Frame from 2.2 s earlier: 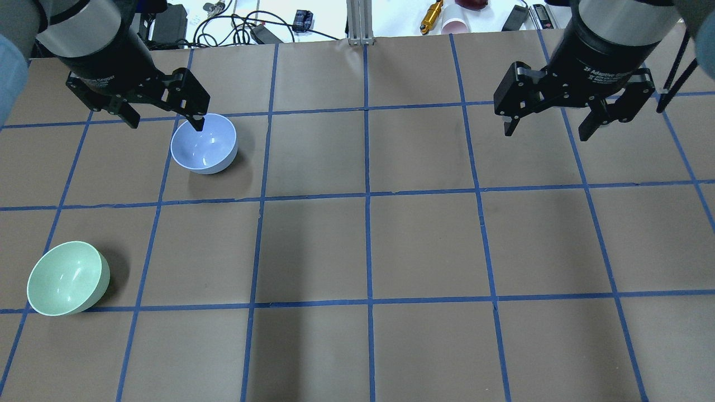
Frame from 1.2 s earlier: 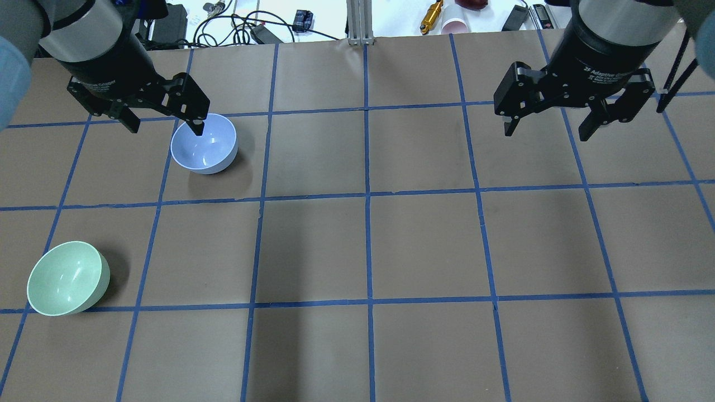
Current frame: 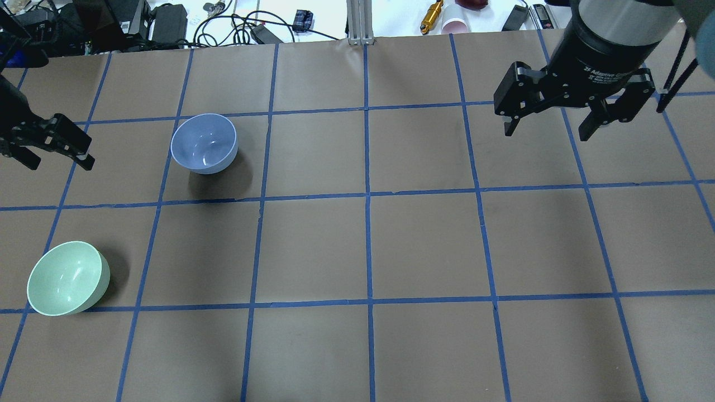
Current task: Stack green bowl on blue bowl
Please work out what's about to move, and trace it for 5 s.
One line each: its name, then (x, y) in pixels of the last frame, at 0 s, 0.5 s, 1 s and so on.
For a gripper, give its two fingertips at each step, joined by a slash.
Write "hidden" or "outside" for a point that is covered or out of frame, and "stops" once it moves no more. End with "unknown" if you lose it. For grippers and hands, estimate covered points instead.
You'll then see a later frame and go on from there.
green bowl: (68, 278) (68, 278) (68, 278) (68, 278) (68, 278) (68, 278) (68, 278) (68, 278) (67, 282) (62, 279) (55, 267)
robot's left gripper: (39, 165)/(90, 166) outside/(38, 200) outside/(24, 235) outside/(27, 260) (15, 272)/(48, 271) (26, 279)/(59, 278) (30, 290)/(62, 287) (36, 293)/(66, 290) (48, 293)/(61, 292) (52, 291)/(55, 291) (38, 273)/(41, 273)

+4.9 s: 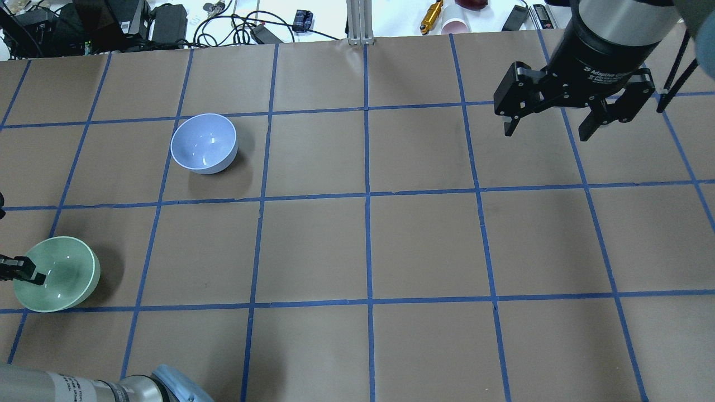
green bowl: (57, 274) (50, 248) (64, 204) (114, 159) (149, 134) (179, 116) (192, 111) (194, 115) (197, 124) (201, 134) (201, 136)
robot's left gripper: (41, 280)/(44, 280) (37, 258)/(39, 258) (41, 216)/(43, 215) (97, 176)/(99, 175) (130, 154)/(132, 153) (157, 134)/(159, 133) (174, 129)/(176, 128) (175, 133)/(177, 132) (174, 137)/(177, 136) (170, 140)/(179, 137) (150, 143)/(179, 131)

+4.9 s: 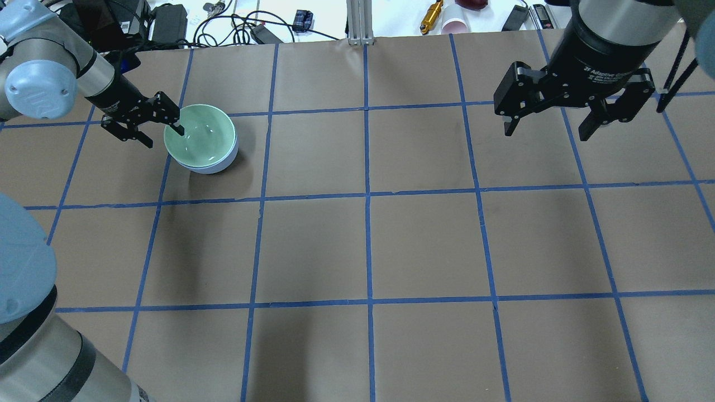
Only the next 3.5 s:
robot's left gripper: (155, 144)/(182, 133) (142, 133)/(176, 122) (151, 108)/(197, 104) (165, 110)/(216, 109) (166, 109)/(221, 111) (160, 111)/(216, 114) stops

